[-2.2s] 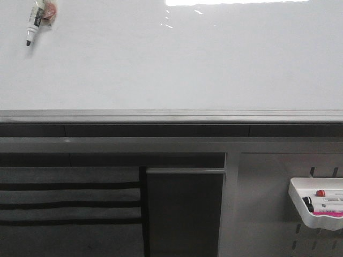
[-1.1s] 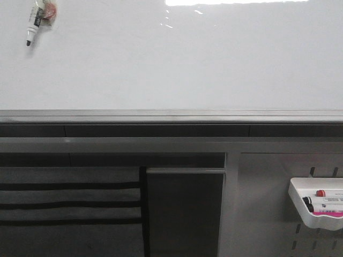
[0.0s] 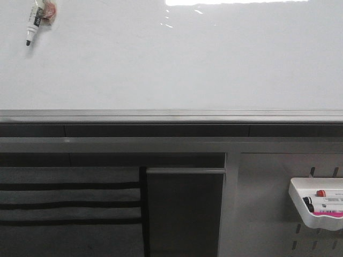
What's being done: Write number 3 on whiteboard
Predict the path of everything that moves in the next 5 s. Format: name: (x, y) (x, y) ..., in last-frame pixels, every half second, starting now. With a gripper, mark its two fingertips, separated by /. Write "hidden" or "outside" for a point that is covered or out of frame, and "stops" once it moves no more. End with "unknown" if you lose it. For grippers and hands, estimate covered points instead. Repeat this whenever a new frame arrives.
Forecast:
black-tipped marker with taped red magnet: (38, 14) (38, 14) (38, 14) (38, 14) (38, 14) (38, 14) (37, 13) (30, 5) (46, 5) (81, 13) (94, 16)
robot's left gripper: outside outside outside outside outside (23, 25)/(51, 29) (37, 28)/(49, 30) outside (33, 52)/(33, 55) (68, 59)/(64, 64) (69, 58)/(65, 63)

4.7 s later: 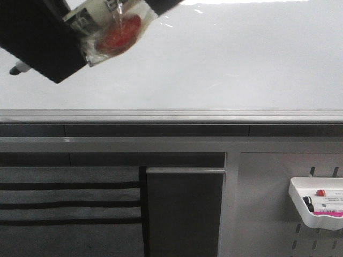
black-tipped marker with taped red magnet: (94, 16) (94, 16) (94, 16) (95, 13) (173, 24) (303, 45) (270, 11) (190, 2) (191, 11) (207, 38) (188, 45)
robot's left gripper: (68, 59)/(64, 64) (69, 58)/(65, 64) (69, 58)/(65, 63) (69, 58)/(65, 63) outside outside outside outside stops
robot's right gripper: outside outside outside outside outside outside outside outside outside (207, 5)/(214, 6) (188, 22)/(196, 23)

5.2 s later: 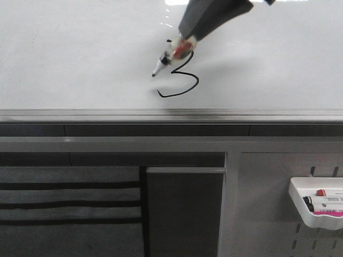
black-tipped marker with taped red magnet: (177, 45) (215, 25) (247, 60) (212, 27) (203, 17) (203, 18) (203, 20) (146, 11) (34, 5) (13, 21) (15, 30)
robot's left gripper: outside outside outside (92, 2)/(96, 20) (175, 46)/(179, 70) (192, 43)/(194, 55) (191, 47)/(191, 53) (152, 36)/(153, 40) (15, 13)/(20, 14) (17, 44)/(22, 45) (5, 28)/(22, 30)

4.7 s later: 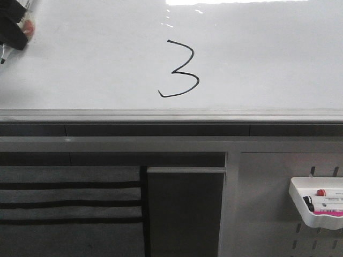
robot's left gripper: (17, 44)/(23, 45) outside outside outside outside outside outside outside stops

